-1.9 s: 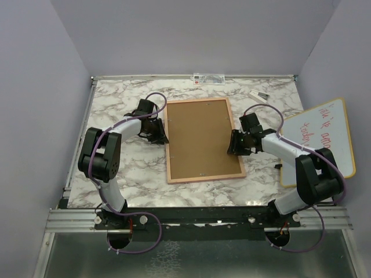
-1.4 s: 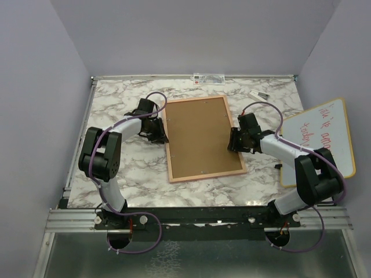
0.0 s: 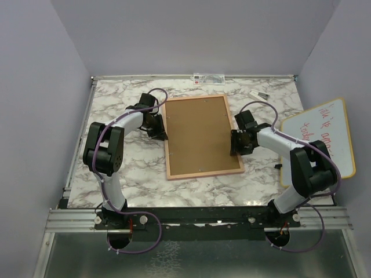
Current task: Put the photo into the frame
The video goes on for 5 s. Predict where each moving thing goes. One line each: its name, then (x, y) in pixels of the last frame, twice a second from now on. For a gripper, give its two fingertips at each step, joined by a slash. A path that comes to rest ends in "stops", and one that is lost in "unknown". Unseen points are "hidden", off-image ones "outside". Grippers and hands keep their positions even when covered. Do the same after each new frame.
robot's left gripper: (164, 139)/(167, 138) (164, 139)/(167, 138) (164, 139)/(167, 138) (164, 139)/(167, 138) (162, 139)/(167, 138) (155, 142)/(167, 138) (164, 160)/(169, 158) (167, 159)/(169, 158) (167, 159)/(169, 158) (168, 159)/(169, 158) (163, 151)/(173, 148)
robot's right gripper: (232, 153)/(241, 154) (236, 150)/(243, 150) (238, 149)/(240, 149) (238, 149)/(240, 150) (234, 143)/(243, 147) (216, 150)/(223, 151) (203, 165)/(208, 165) (199, 167)/(201, 167) (200, 170)/(202, 170) (199, 170)/(201, 170) (205, 138)/(210, 138)

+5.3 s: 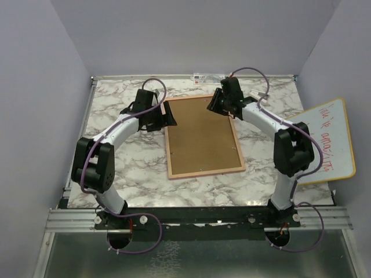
robot's left gripper: (162, 129)/(176, 124) (158, 121)/(170, 116) (161, 118)/(167, 116) (162, 118)/(166, 116) (163, 118)/(166, 116) (163, 118)/(166, 117) (164, 118)/(167, 117) (164, 118)/(167, 117) (163, 116)/(167, 115) (158, 112)/(167, 109) (158, 119)/(165, 115)
robot's right gripper: (208, 108)/(214, 110) (207, 104)/(211, 108) (203, 100)/(206, 104) (204, 97)/(207, 102) (206, 97)/(209, 101) (206, 95)/(208, 99) (203, 95)/(206, 98) (202, 95)/(204, 98) (208, 94)/(211, 98) (232, 98)/(238, 104) (230, 111)/(237, 115)

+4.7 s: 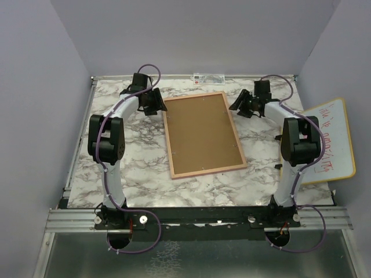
robot's left gripper: (157, 113)/(166, 110) (159, 122)/(165, 119) (161, 130)/(166, 127) (162, 129)/(165, 127) (160, 130)/(164, 129) (157, 124)/(163, 121) (136, 129)/(146, 124) (134, 151)/(142, 144) (139, 154)/(146, 148) stops
robot's right gripper: (230, 108)/(238, 113) (228, 111)/(235, 115) (220, 113)/(225, 116) (221, 110)/(226, 113) (220, 110)/(226, 111) (211, 100)/(219, 101) (171, 126)/(181, 125) (167, 144)/(174, 142) (168, 142)/(172, 141) (165, 143)/(171, 142) (167, 145)/(169, 145)

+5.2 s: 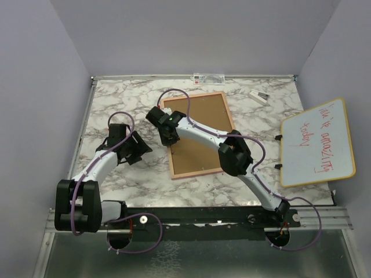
pink picture frame with photo: (201, 133) (199, 131) (194, 129) (190, 126) (184, 120) (177, 112) (179, 108) (184, 109) (186, 110) (190, 115) (197, 125)
robot's left gripper: (143, 157)/(152, 150) (157, 157)/(166, 149) (167, 151)/(173, 146) (170, 147)/(171, 145) (163, 129)/(166, 127) (153, 109)/(157, 108) (167, 99)/(171, 100) (177, 104)/(181, 106) (181, 109)/(185, 112) (182, 108)/(195, 116) (190, 96)/(210, 108)
robot's right gripper: (168, 144)/(169, 144) (167, 141)/(168, 140) (161, 134)/(163, 134) (158, 127)/(167, 127) (188, 107)/(201, 110) (204, 111)/(217, 115) (193, 93)/(207, 103) (192, 76)/(207, 91) (194, 73)/(208, 86) (201, 87)/(208, 93) (221, 101)/(225, 105)

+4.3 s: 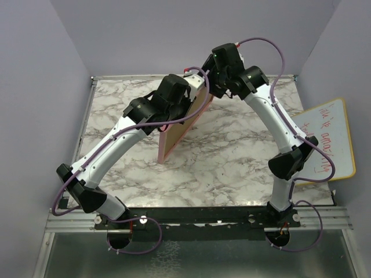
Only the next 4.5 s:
pink picture frame with photo: (187, 110) (194, 120) (201, 130) (206, 139) (201, 141) (197, 143) stops
robot's left gripper: (183, 111)/(187, 113) (183, 102)/(203, 115) (190, 98)/(211, 105) (156, 121)/(174, 117) (146, 129)/(163, 125) (146, 134)/(162, 129) (143, 131)/(160, 125) (121, 109)/(141, 103) (96, 118)/(120, 109) (70, 124)/(95, 110)
robot's right gripper: (195, 79)/(208, 90) (210, 92)/(215, 96) (229, 110)/(232, 113) (229, 132)/(232, 134) (220, 133)/(224, 136) (217, 127)/(224, 132) (227, 129)/(238, 136) (268, 114)/(281, 123) (307, 121)/(320, 135) (314, 122)/(328, 136)

